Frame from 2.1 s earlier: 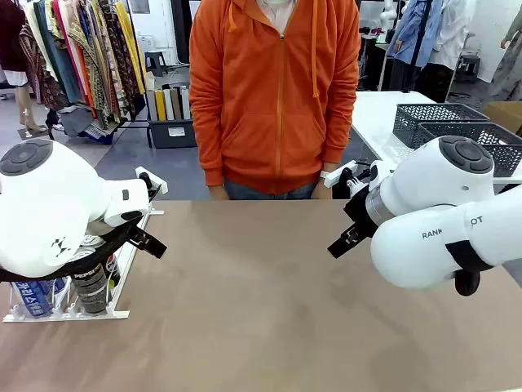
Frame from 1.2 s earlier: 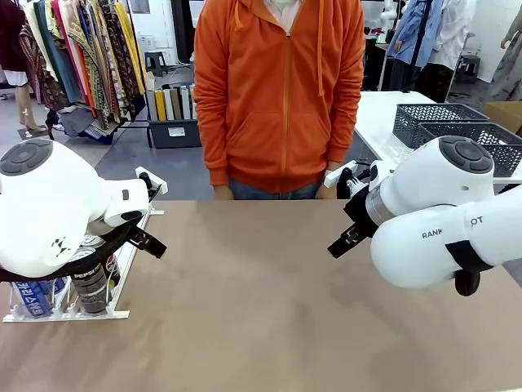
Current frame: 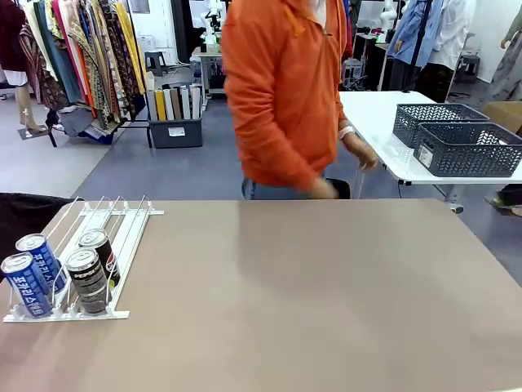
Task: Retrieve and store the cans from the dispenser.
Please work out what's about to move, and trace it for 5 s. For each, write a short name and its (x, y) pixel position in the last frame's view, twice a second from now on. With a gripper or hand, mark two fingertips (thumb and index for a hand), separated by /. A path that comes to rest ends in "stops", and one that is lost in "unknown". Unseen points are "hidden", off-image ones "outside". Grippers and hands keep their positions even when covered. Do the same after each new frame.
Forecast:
blue Pocari Sweat can: (27, 285) (27, 285) (27, 285) (27, 285) (27, 285) (27, 285) (27, 285) (27, 285) (25, 281) (20, 272) (16, 263)
dark grey plastic basket: (473, 149) (471, 171) (469, 193) (455, 218) (406, 251) stops
hand on the left: (337, 195)/(331, 207) (360, 184)/(359, 199) (383, 173)/(387, 190) (390, 169)/(395, 188) (336, 185)/(331, 204) (280, 182)/(278, 191) (223, 210)/(217, 221) (216, 212)/(211, 223) (215, 214)/(210, 224) (220, 212)/(215, 223) (226, 211)/(220, 221)
hand on the right: (361, 163)/(369, 170) (388, 160)/(398, 166) (416, 156)/(427, 162) (431, 160)/(443, 166) (398, 188)/(404, 192) (349, 191)/(358, 195) (314, 204)/(319, 215) stops
robot's left gripper: outside outside outside outside outside (7, 234)/outside (24, 259)/outside (38, 272)/outside (45, 275)/outside (39, 278)/(9, 283) (35, 274)/(6, 278)
robot's right gripper: (497, 202)/outside outside outside stops

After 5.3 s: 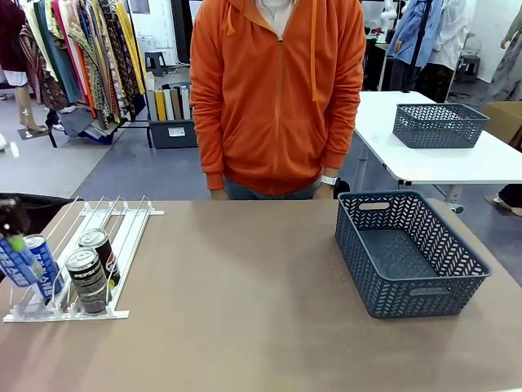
blue Pocari Sweat can: (13, 257) (5, 228) (18, 211) (106, 199) (195, 225) (252, 263) (257, 265) (258, 265) (258, 265) (258, 265) (368, 193)
blue Pocari Sweat can: (42, 267) (33, 278) (28, 284) stops
hand on the left: (229, 210)/(223, 220) (229, 210)/(223, 220) (228, 210)/(222, 221) (225, 211)/(220, 222) outside outside outside outside (254, 179)/(256, 187) (268, 238)/(253, 261) (369, 171)/(370, 193)
robot's left gripper: (20, 250)/outside outside outside (73, 186)/(45, 186) (221, 221)/(199, 218) (263, 265)/(243, 257) (265, 267)/(242, 256) (270, 243)/(236, 230) (197, 198)/(166, 192) (39, 168)/(32, 191) outside

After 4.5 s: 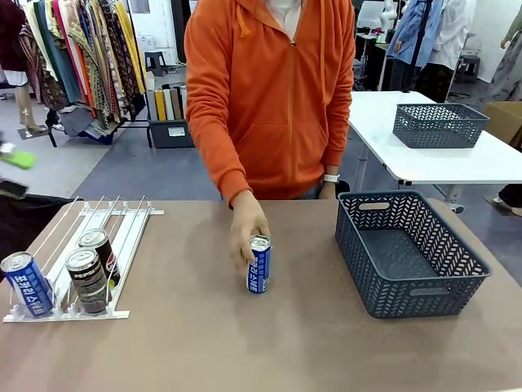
blue Pocari Sweat can: (258, 265) (368, 193) (379, 204) (391, 216) (402, 227) stops
hand on the left: (268, 238)/(253, 261) (369, 171)/(370, 193) (339, 172)/(341, 189) (309, 173)/(312, 186) (280, 173)/(283, 183) (234, 199)/(231, 210) (215, 211)/(210, 222) (215, 214)/(210, 224) (218, 214)/(212, 224) (234, 213)/(228, 224) (256, 207)/(250, 219)
hand on the right: (319, 203)/(324, 215) outside outside outside (317, 204)/(322, 216) (308, 202)/(313, 214) (305, 202)/(310, 214) (307, 204)/(312, 216) (311, 204)/(316, 216) (322, 203)/(327, 214) (340, 206)/(345, 217)
robot's left gripper: (39, 168)/(32, 191) outside outside outside (5, 212)/outside outside (11, 229)/outside (38, 262)/outside (47, 274)/outside (45, 276)/(5, 279) (41, 277)/(11, 280)

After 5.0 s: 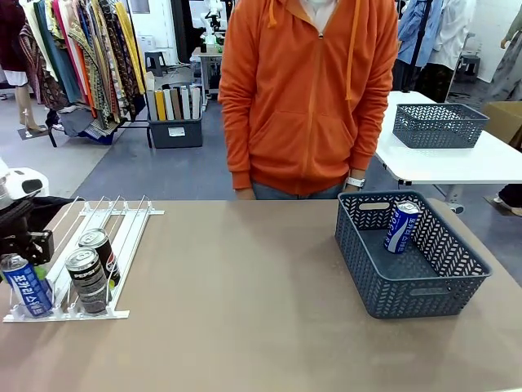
blue Pocari Sweat can: (28, 284) (21, 264) (3, 217) (14, 199) (76, 207) (207, 245) (260, 271) stops
hand on the left: (256, 207)/(250, 219) (255, 205)/(249, 217) (249, 208)/(243, 219) (246, 211)/(240, 222) (244, 212)/(238, 223) outside outside outside outside outside (272, 240)/(259, 252)
hand on the right: (340, 206)/(345, 217) (346, 208)/(351, 219) (337, 208)/(342, 219) (332, 207)/(337, 218) (330, 207)/(335, 218) (328, 207)/(333, 219) (327, 207)/(332, 218) (326, 207)/(331, 218) (326, 207)/(331, 218) (324, 204)/(329, 215) (322, 200)/(327, 212)
robot's left gripper: (41, 277)/(11, 280) (30, 250)/outside outside outside (102, 180)/(74, 182) (264, 240)/(242, 236) (273, 270)/(251, 263) (271, 268)/(249, 260) (279, 237)/(241, 226) (201, 174)/(167, 178) (5, 160)/(5, 195)

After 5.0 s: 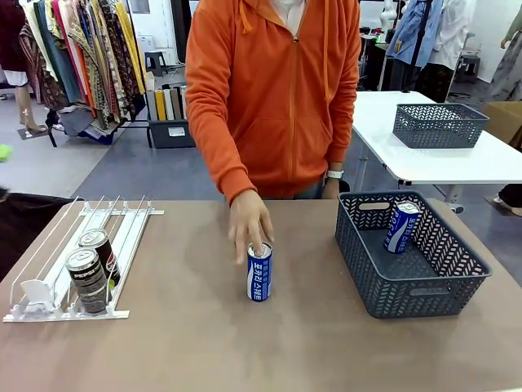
blue Pocari Sweat can: (402, 227) (402, 227) (402, 227) (402, 227) (402, 227) (402, 227) (402, 227) (402, 227) (405, 218) (431, 173) (448, 149)
blue Pocari Sweat can: (259, 272) (314, 212) (369, 225) (369, 225) (369, 225) (369, 225) (369, 225) (369, 225) (374, 216) (418, 178) (447, 156)
dark grey plastic basket: (409, 254) (409, 254) (409, 254) (409, 254) (409, 254) (409, 254) (409, 254) (409, 254) (416, 244) (450, 188) (469, 157)
hand on the left: (272, 240)/(259, 252) (314, 181)/(307, 203) (374, 201)/(385, 207) (343, 184)/(338, 198) (252, 198)/(245, 207) (262, 210)/(256, 220) (279, 199)/(272, 207) (325, 196)/(316, 214) (353, 188)/(351, 215) (404, 163)/(410, 181) (440, 149)/(447, 162)
hand on the right: (322, 200)/(327, 212) (318, 197)/(324, 208) (316, 189)/(321, 201) (322, 192)/(327, 203) (337, 197)/(343, 209) (346, 198)/(351, 210) (360, 190)/(367, 197) (386, 187)/(398, 194) (396, 177)/(407, 187) (396, 145)/(411, 151) (404, 128)/(420, 130)
robot's left gripper: (5, 160)/(5, 195) outside outside outside (63, 199)/(18, 207) (62, 218)/(14, 212) (82, 232)/(34, 231) (102, 264)/(56, 265) (106, 271)/(61, 273) (105, 272)/(65, 274) (102, 272)/(73, 274)

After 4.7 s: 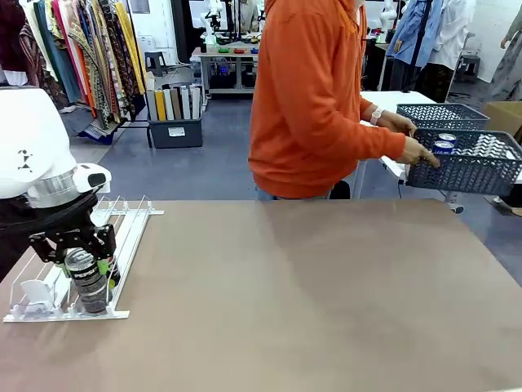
blue Pocari Sweat can: (443, 153) (451, 147) (456, 143) stops
blue Pocari Sweat can: (439, 161) (453, 153) (461, 149) stops
black Pepsi can: (88, 281) (83, 271) (64, 237) (40, 195) (45, 196) (144, 199) (232, 217) (272, 243) (270, 249) (269, 254) (269, 255)
black Pepsi can: (100, 259) (100, 260) (96, 269) (89, 281) stops
dark grey plastic basket: (466, 162) (471, 154) (475, 149) stops
dark grey plastic basket: (440, 126) (440, 126) (440, 126) (440, 126) (440, 126) (440, 126) (440, 126) (440, 126) (429, 114) (474, 59) (448, 144)
hand on the left: (430, 153)/(438, 166) (447, 146)/(453, 160) (415, 158)/(413, 171) (309, 193)/(301, 204) (251, 211)/(245, 221) (271, 213)/(265, 224) (332, 178)/(329, 188) (416, 117)/(417, 128) (417, 111)/(415, 123) (443, 78)/(452, 88) (400, 127)/(403, 144)
hand on the right: (397, 131)/(414, 134) (409, 126)/(424, 127) (395, 148)/(403, 151) (358, 191)/(358, 201) (348, 201)/(353, 212) (353, 198)/(358, 209) (368, 159)/(374, 165) (387, 96)/(396, 94) outside (429, 64)/(445, 60) (415, 121)/(427, 125)
robot's left gripper: (104, 272)/(72, 274) (102, 271)/(73, 273) (75, 226)/(42, 226) (45, 183)/(13, 188) (53, 187)/(21, 191) (134, 181)/(107, 181) (274, 217)/(252, 210) (285, 243)/(264, 231) (281, 252)/(262, 240) (289, 245)/(259, 228) (268, 186)/(235, 176)

